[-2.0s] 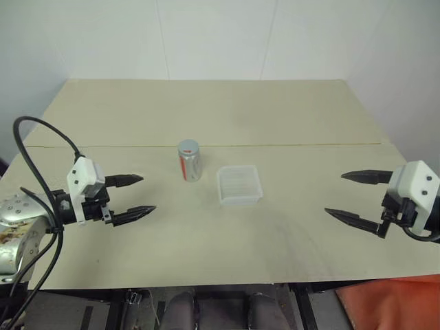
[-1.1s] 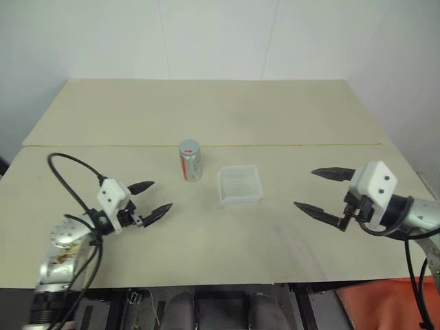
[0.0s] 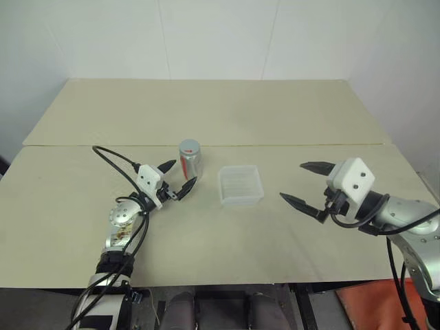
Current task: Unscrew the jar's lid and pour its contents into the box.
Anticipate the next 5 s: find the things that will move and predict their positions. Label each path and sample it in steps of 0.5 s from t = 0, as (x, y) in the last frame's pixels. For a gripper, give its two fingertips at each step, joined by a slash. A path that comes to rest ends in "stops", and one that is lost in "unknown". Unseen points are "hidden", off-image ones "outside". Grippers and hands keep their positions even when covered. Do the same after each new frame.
silver jar with red stripe: (190, 164) (190, 164) (190, 164) (194, 159) (199, 149) (212, 157) (215, 157) (219, 155) (221, 151) (220, 153) (226, 167)
grey lid with red mark: (188, 147) (188, 147) (190, 147) (193, 144) (199, 132) (213, 140) (216, 140) (220, 138) (221, 134) (221, 136) (227, 151)
left gripper: (177, 160)/(197, 177) (181, 153)/(202, 169) (183, 151)/(203, 166) (188, 154)/(201, 162) (193, 142)/(208, 153) (207, 151)/(220, 162) (210, 150)/(223, 162) (213, 148)/(225, 161) (214, 145)/(227, 159) (214, 146)/(227, 159) (221, 161)/(234, 173)
right gripper: (300, 165)/(279, 192) (300, 162)/(279, 190) (298, 164)/(277, 190) (298, 162)/(276, 188) (267, 142)/(243, 169) (241, 124)/(213, 144) (234, 124)/(207, 142) (229, 124)/(201, 144) (224, 125)/(206, 138) (223, 127)/(207, 142) (226, 138)/(217, 160)

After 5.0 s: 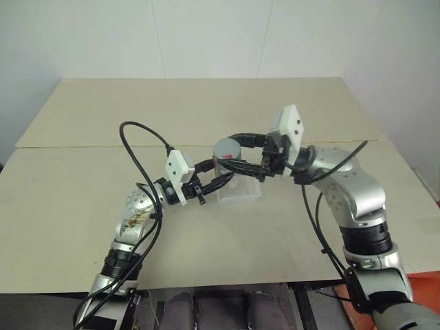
silver jar with red stripe: (226, 167) (227, 170) (222, 170) (225, 171) (232, 173) (234, 171) stops
grey lid with red mark: (227, 151) (227, 155) (221, 155) (225, 156) (233, 157) (235, 156) (236, 153) stops
left gripper: (221, 161)/(234, 173) (222, 164)/(236, 177) (217, 166)/(230, 177) (219, 167)/(232, 179) (226, 168)/(240, 180) (228, 166)/(241, 179) (229, 164)/(243, 177) (229, 165)/(243, 177) stops
right gripper: (226, 138)/(217, 160) (220, 143)/(222, 169) (213, 144)/(219, 168) (216, 142)/(222, 169) (226, 138)/(231, 171) (229, 142)/(225, 179) (230, 125)/(213, 157) (236, 127)/(219, 158) (249, 129)/(231, 159) (258, 129)/(240, 159) (242, 132)/(226, 164)

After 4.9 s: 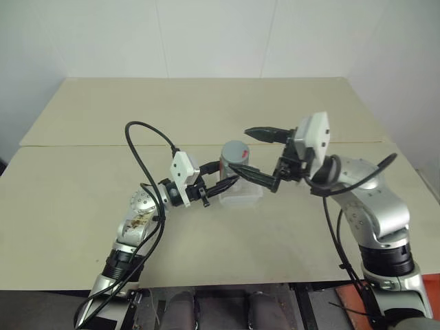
right gripper: (244, 132)/(228, 164) (235, 132)/(219, 162) (243, 131)/(226, 161) (251, 131)/(234, 160) (262, 138)/(246, 167) (250, 135)/(233, 168) (240, 130)/(225, 163) (237, 129)/(221, 161) (238, 131)/(222, 162) (248, 135)/(232, 165) (264, 136)/(247, 166)

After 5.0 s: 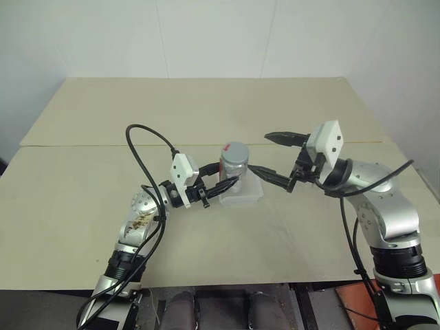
silver jar with red stripe: (233, 170) (233, 170) (233, 170) (233, 170) (233, 170) (233, 170) (233, 170) (234, 170) (234, 172) (231, 176) (233, 185)
left gripper: (226, 166)/(239, 177) (226, 166)/(239, 177) (226, 166)/(239, 177) (226, 166)/(239, 177) (226, 166)/(239, 177) (226, 166)/(239, 177) (227, 166)/(239, 177) (228, 166)/(240, 177) (228, 167)/(241, 178) (224, 172)/(237, 184) (225, 181)/(237, 196)
right gripper: (264, 136)/(247, 166) (254, 133)/(237, 163) (244, 131)/(228, 161) (239, 129)/(223, 160) (241, 133)/(226, 164) (244, 137)/(230, 167) (240, 139)/(228, 166) (235, 139)/(225, 163) (234, 141)/(226, 164) (229, 146)/(226, 169) (230, 139)/(231, 163)

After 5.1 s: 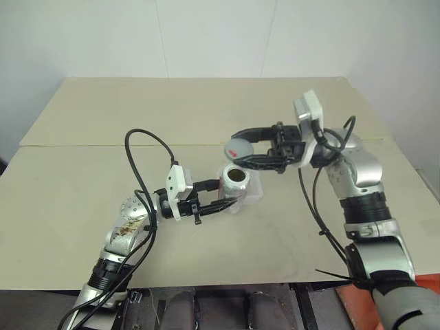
silver jar with red stripe: (234, 187) (217, 174) (206, 153) (210, 158) (225, 151) (236, 142) (241, 148) (246, 145) (215, 144) (202, 154) (190, 164)
grey lid with red mark: (239, 151) (300, 151) (303, 210) (303, 213) (303, 215) (304, 215) (305, 215) (308, 217) (302, 214) stops
left gripper: (225, 184)/(238, 199) (210, 171)/(223, 184) (199, 150)/(211, 162) (206, 155)/(214, 169) (222, 144)/(224, 157) (235, 142)/(239, 137) (243, 151)/(247, 146) (248, 148)/(253, 142) (211, 140)/(221, 151) (196, 151)/(210, 158) (184, 161)/(199, 168)
right gripper: (230, 137)/(232, 162) (298, 141)/(287, 157) (305, 203)/(290, 210) (316, 198)/(294, 210) (323, 189)/(299, 208) (323, 193)/(299, 214) (322, 187)/(298, 209) (323, 183)/(298, 204) (320, 184)/(297, 206) (307, 184)/(287, 206) (304, 186)/(283, 207)

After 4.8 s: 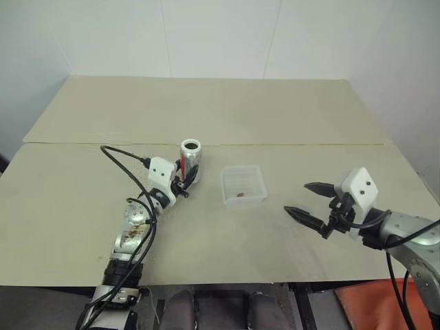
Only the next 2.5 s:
left gripper: (185, 158)/(199, 165) (182, 165)/(200, 173) (180, 172)/(203, 181) (164, 189)/(178, 212) (158, 196)/(167, 227) (158, 198)/(166, 230)
right gripper: (303, 186)/(283, 207) (305, 187)/(283, 208) (305, 185)/(284, 206) (326, 197)/(309, 225) (343, 202)/(330, 236) (350, 203)/(338, 238)

